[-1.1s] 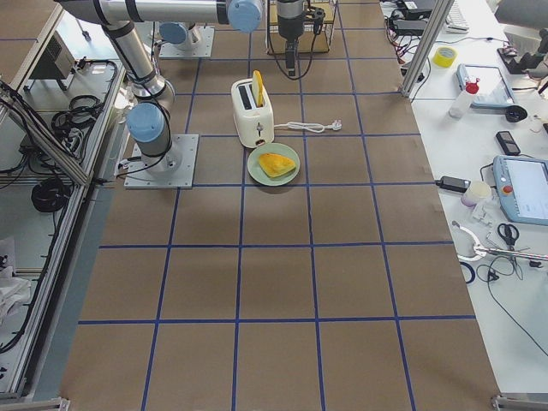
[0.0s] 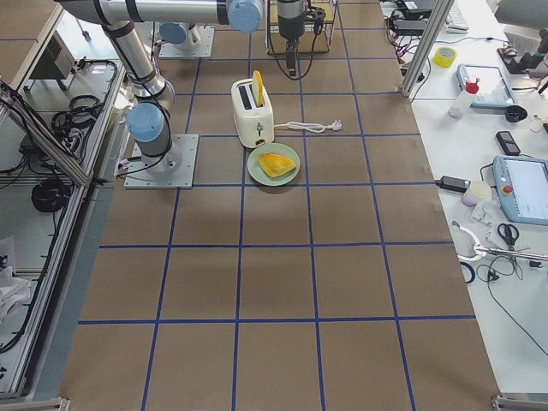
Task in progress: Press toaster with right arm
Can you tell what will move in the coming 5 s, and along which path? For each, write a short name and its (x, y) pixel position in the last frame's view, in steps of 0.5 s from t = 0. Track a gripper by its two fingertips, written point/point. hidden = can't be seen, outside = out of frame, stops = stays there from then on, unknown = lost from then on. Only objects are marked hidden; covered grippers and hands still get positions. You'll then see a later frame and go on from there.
black robot gripper: (291, 75)/(293, 75) (290, 77)/(292, 77) (290, 79)/(291, 79) (287, 85)/(289, 85) (282, 98)/(284, 98) (277, 112)/(279, 112) (271, 122)/(272, 122) (265, 127)/(267, 127) (261, 129)/(263, 129) stops

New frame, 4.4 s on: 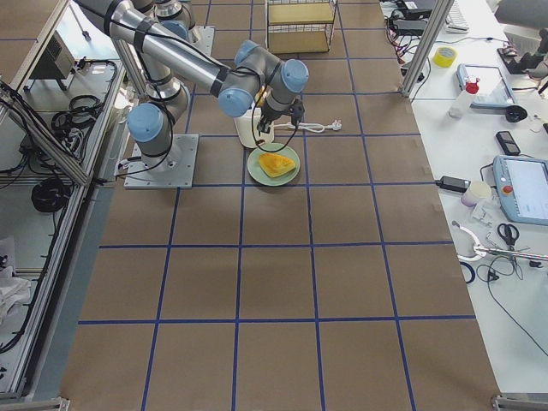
black robot gripper: (259, 129)/(261, 129) (259, 131)/(261, 131) (260, 132)/(261, 132) (260, 134)/(262, 134) (260, 135)/(262, 135) (263, 135)/(264, 135) (267, 131)/(269, 131) (276, 118)/(277, 118) (284, 104)/(286, 104) (284, 89)/(286, 89) (284, 74)/(286, 74)

